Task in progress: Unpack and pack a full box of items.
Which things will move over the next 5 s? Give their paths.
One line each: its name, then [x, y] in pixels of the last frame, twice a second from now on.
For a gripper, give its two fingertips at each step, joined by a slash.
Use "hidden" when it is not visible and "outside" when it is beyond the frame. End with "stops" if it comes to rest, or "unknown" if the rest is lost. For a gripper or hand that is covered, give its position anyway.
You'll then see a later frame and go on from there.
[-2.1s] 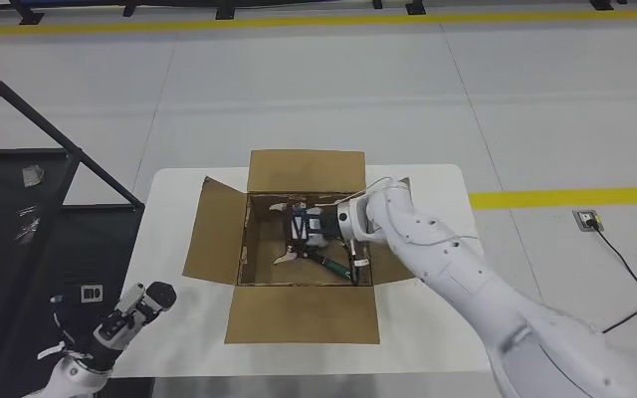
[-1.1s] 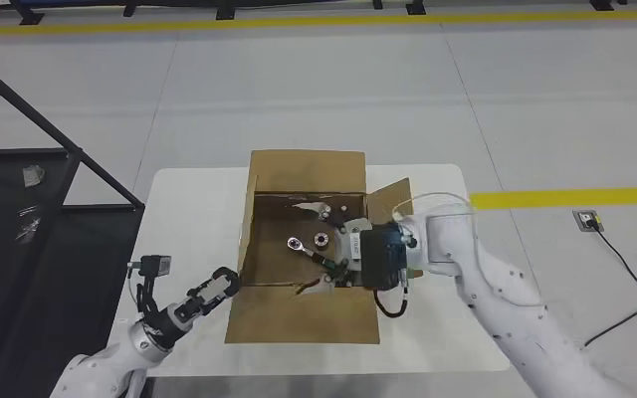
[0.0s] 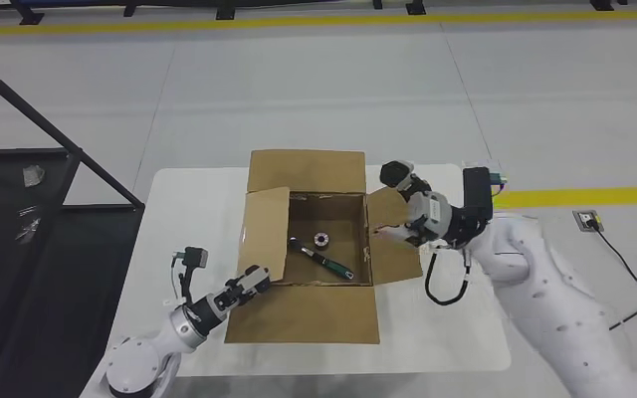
robot's left gripper: [264, 273]/[264, 271] [269, 269]/[274, 262] [270, 269]/[276, 263] [270, 272]/[277, 265] [270, 271]/[277, 265] [266, 264]/[272, 251] [267, 261]/[274, 244] [237, 248]/[224, 251] [194, 332]/[141, 336] [237, 348]/[213, 342] [237, 321]/[200, 322]
robot's right gripper: [378, 237]/[385, 165] [454, 207]/[437, 185] [435, 205]/[423, 199] [417, 206]/[410, 225] [377, 217]/[365, 228] [336, 224]/[340, 231] [326, 228]/[337, 232] [324, 223]/[333, 226] [342, 177]/[344, 179] [350, 157]/[358, 167] [366, 146]/[381, 168]

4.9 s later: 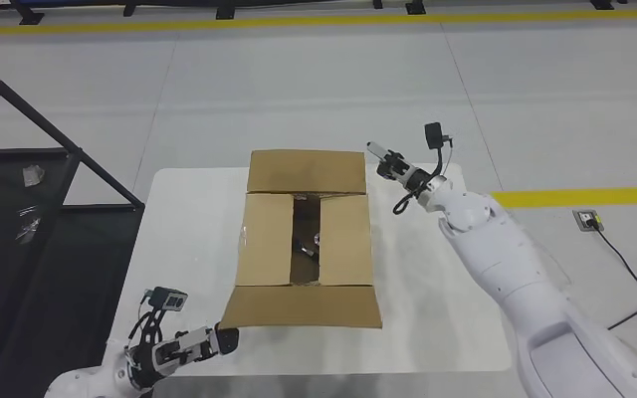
robot's left gripper: [238, 331]/[202, 332] [238, 296]/[204, 291] [242, 280]/[214, 273] [244, 279]/[222, 272] [244, 275]/[223, 262] [240, 269]/[219, 254] [240, 268]/[220, 251] [243, 261]/[228, 244] [245, 251]/[238, 232] [249, 246]/[248, 226] [252, 241]/[252, 222]
robot's right gripper: [368, 143]/[382, 162] [362, 150]/[376, 175] [362, 150]/[376, 175] [356, 157]/[371, 181] [366, 156]/[375, 179] [359, 155]/[372, 180] [359, 154]/[366, 179] [376, 151]/[368, 173] [358, 159]/[357, 188] [340, 182]/[346, 208] [346, 199]/[351, 229]

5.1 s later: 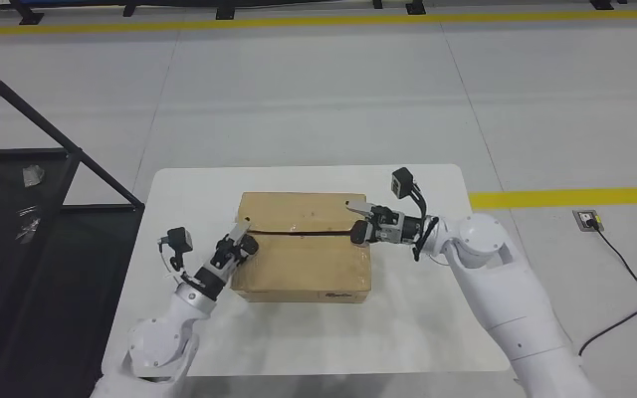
robot's left gripper: [249, 239]/[246, 219] [240, 235]/[227, 216] [199, 246]/[167, 231] [182, 260]/[142, 247] [198, 265]/[166, 247] [188, 271]/[146, 252] [192, 272]/[197, 258] [172, 264]/[213, 255] [190, 263]/[238, 272] [191, 259]/[240, 272] [204, 255]/[251, 274]

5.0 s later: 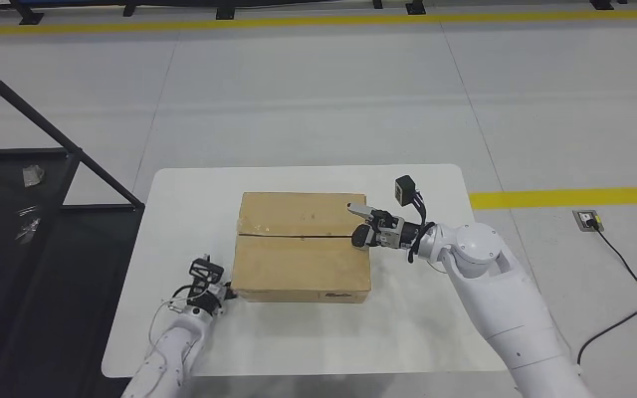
robot's left gripper: [204, 255]/[251, 274] [198, 248]/[248, 261] [177, 249]/[230, 251] [165, 256]/[217, 248] [162, 255]/[213, 242] [162, 263]/[211, 251] stops

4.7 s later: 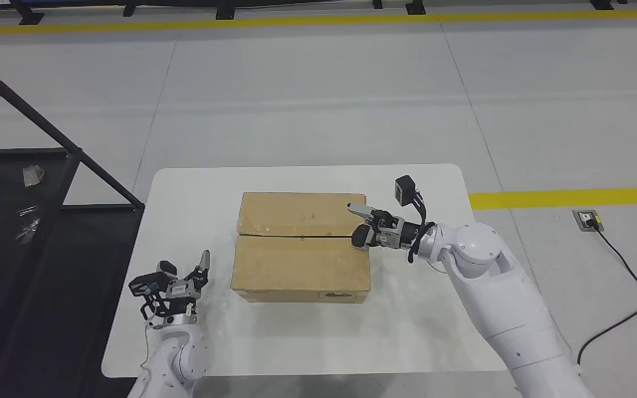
robot's left gripper: [162, 264]/[210, 251] [162, 264]/[210, 252] [162, 264]/[210, 251] [162, 264]/[210, 251] [162, 264]/[210, 251] [162, 264]/[210, 251] [162, 264]/[210, 251] [171, 252]/[226, 255] [180, 248]/[234, 258] stops

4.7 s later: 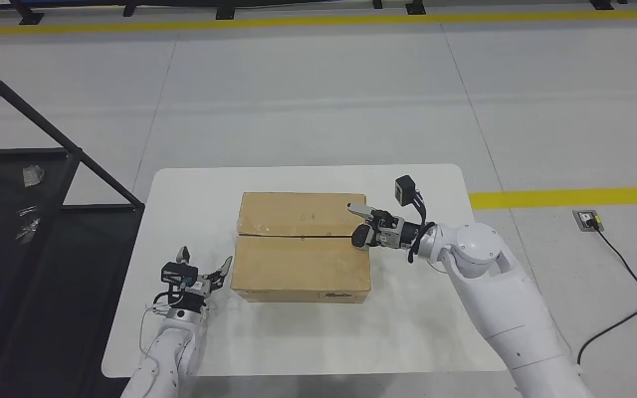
robot's left gripper: [180, 248]/[234, 258] [180, 248]/[234, 258] [180, 248]/[234, 258] [184, 248]/[235, 258] [196, 241]/[244, 259] [205, 234]/[250, 255] [195, 229]/[244, 242] [165, 240]/[220, 244] [144, 248]/[200, 240] [157, 237]/[211, 238] [160, 243]/[215, 244]

